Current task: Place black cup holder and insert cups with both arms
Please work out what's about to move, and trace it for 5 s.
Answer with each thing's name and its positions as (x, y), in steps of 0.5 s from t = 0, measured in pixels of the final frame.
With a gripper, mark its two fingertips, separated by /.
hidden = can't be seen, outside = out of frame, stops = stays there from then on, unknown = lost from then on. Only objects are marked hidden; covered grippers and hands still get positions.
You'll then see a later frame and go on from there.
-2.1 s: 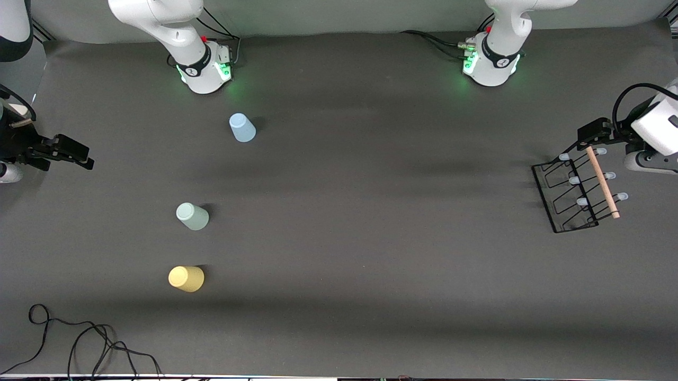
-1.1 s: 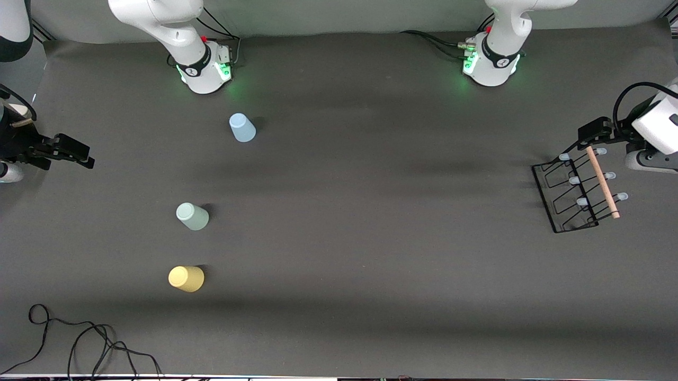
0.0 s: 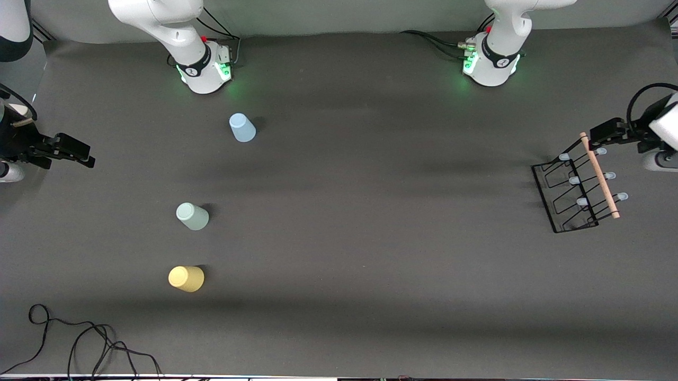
black wire cup holder with wooden handle: (577, 189) (577, 189) (577, 189) (577, 189) (577, 189) (579, 189) (577, 190) (529, 192) (463, 192) (400, 191) (356, 186)
robot's left gripper: (592, 146)/(638, 149) (616, 145)/(662, 147) (630, 155)/(676, 155) (625, 175)/(665, 175) (600, 188)/(635, 187) (596, 188)/(617, 188) (601, 190)/(607, 190) (552, 199)/(558, 199) (471, 196)/(477, 196) (400, 189)/(405, 189) (354, 186)/(359, 186)
robot's right gripper: (52, 165)/(92, 164) (52, 165)/(92, 164) (52, 165)/(92, 164) (52, 165)/(92, 164) (52, 165)/(92, 164) (52, 165)/(92, 164) (52, 165)/(92, 164) (52, 165)/(92, 164) (52, 166)/(92, 165) (57, 168)/(96, 167) (79, 176)/(117, 173)

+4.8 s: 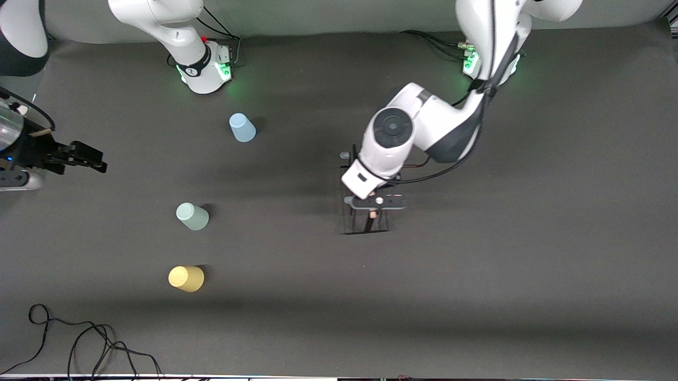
black wire cup holder with wooden handle: (366, 189) (345, 182) (326, 174) (320, 171) stops
pale green cup: (192, 216) (192, 216) (192, 216) (192, 216) (192, 216) (192, 216) (192, 216) (190, 216) (208, 197) (238, 169) (267, 141)
robot's left gripper: (367, 189)/(373, 189) (336, 178)/(342, 178) (314, 170)/(319, 170) (307, 171)/(322, 171) (324, 173)/(357, 173) (419, 141)/(460, 144) (527, 137)/(572, 135) (577, 142)/(625, 143) (574, 152)/(620, 157) (578, 144)/(625, 148) (579, 143)/(626, 148)
robot's right gripper: (65, 170)/(104, 169) (89, 178)/(127, 175) (94, 180)/(131, 178) (108, 182)/(144, 180) (128, 190)/(160, 189) (156, 207)/(185, 206) (168, 216)/(195, 216) (173, 215)/(197, 214) (171, 211)/(191, 209) (177, 177)/(200, 176) (248, 134)/(271, 135)

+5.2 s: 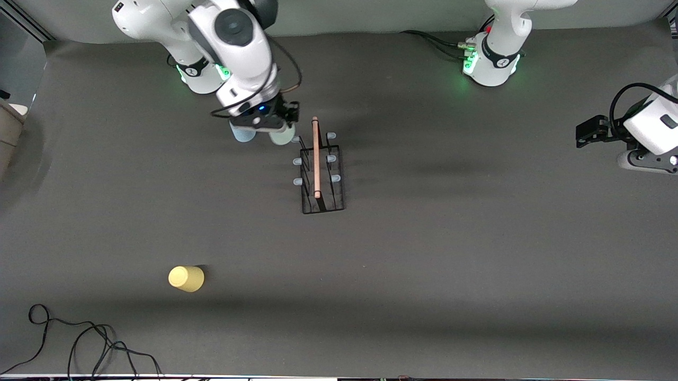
pale green cup: (279, 130) (292, 133) (298, 144) stops
yellow cup: (186, 278) (186, 278) (186, 278) (186, 278) (186, 278) (186, 278) (186, 278) (186, 278) (187, 278) (184, 273) (176, 236)
robot's right gripper: (267, 123)/(289, 125) (280, 126)/(301, 128) (286, 137)/(306, 140) (280, 135)/(309, 140) (229, 159)/(261, 163) (152, 217)/(186, 218) (148, 264)/(181, 263) (159, 276)/(189, 273) (171, 278)/(194, 276) (172, 277)/(192, 273) (151, 239)/(176, 235)

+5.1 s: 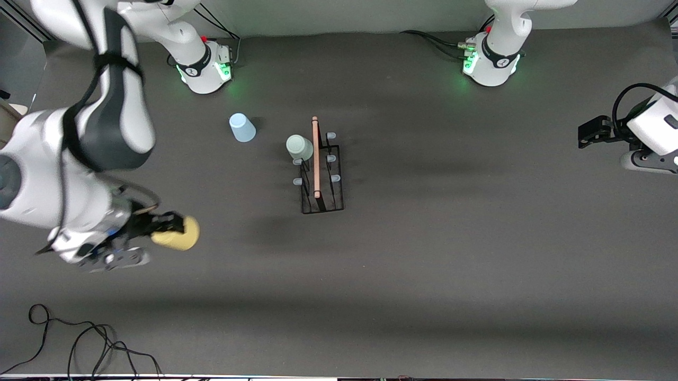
yellow cup: (175, 232) (262, 202) (295, 193) (295, 189) (288, 184) (291, 183) (294, 187) stops
robot's right gripper: (158, 234)/(182, 230) (252, 192)/(276, 195) (289, 186)/(311, 189) (281, 186)/(303, 190) (271, 179)/(293, 183) (277, 177)/(298, 181) (279, 183)/(301, 187) (263, 166)/(297, 172) (197, 144)/(235, 147) (101, 158)/(141, 158) (55, 161)/(95, 160)

